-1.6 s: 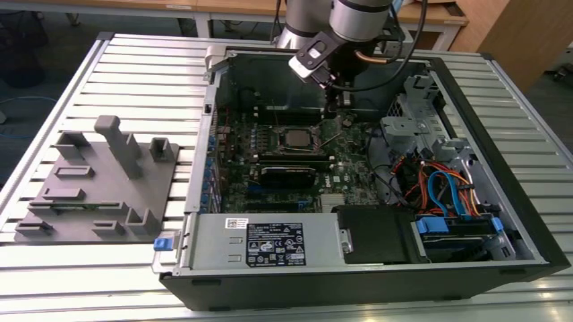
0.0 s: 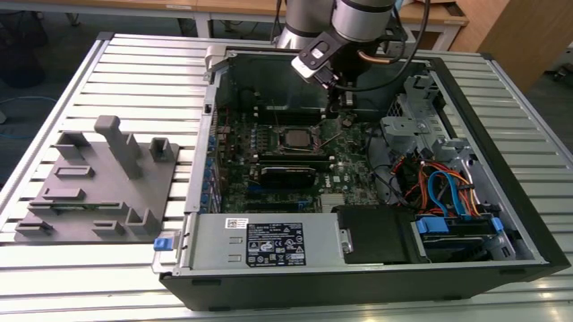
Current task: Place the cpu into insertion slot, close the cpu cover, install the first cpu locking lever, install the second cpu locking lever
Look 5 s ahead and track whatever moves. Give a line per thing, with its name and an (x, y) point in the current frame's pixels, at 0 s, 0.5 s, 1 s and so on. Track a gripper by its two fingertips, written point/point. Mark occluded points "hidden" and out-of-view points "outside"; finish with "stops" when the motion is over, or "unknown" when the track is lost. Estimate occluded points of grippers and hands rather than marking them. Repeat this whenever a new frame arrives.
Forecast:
gripper: (331, 124)/(330, 124) (331, 124)/(331, 124) (332, 124)/(332, 124) (332, 124)/(332, 124) (333, 124)/(333, 124) (333, 124)/(333, 124) (333, 124)/(333, 124) (333, 124)/(333, 124) (335, 124)/(335, 124) (340, 124)/(340, 124) (344, 125)/(344, 125)

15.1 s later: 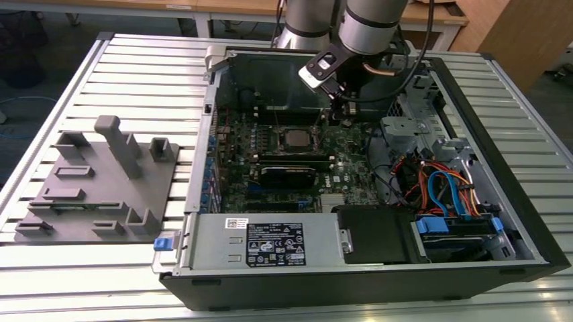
metal CPU socket cover: (320, 128) (319, 128) (318, 128) (318, 128) (317, 128) (316, 128) (315, 128) (297, 139) stops
gripper: (332, 131)/(332, 130) (330, 131)/(330, 130) (330, 131)/(330, 131) (329, 131)/(329, 131) (328, 131)/(328, 131) (327, 131)/(326, 131) (325, 131)/(325, 131) (324, 131)/(324, 131) (322, 131)/(322, 131) stops

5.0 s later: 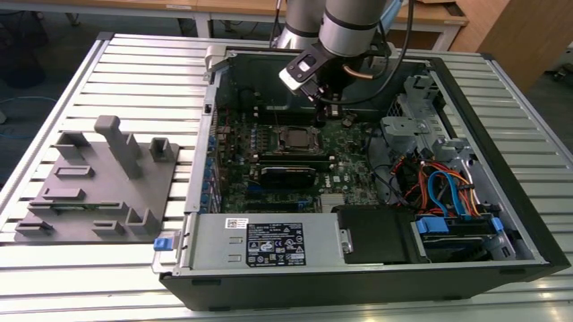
gripper: (318, 133)/(318, 132) (318, 133)/(318, 132) (318, 133)/(317, 132) (314, 133)/(314, 133) (308, 134)/(308, 133) (304, 136)/(304, 136) (299, 138)/(299, 138) (294, 140)/(294, 140) (290, 142)/(290, 142) stops

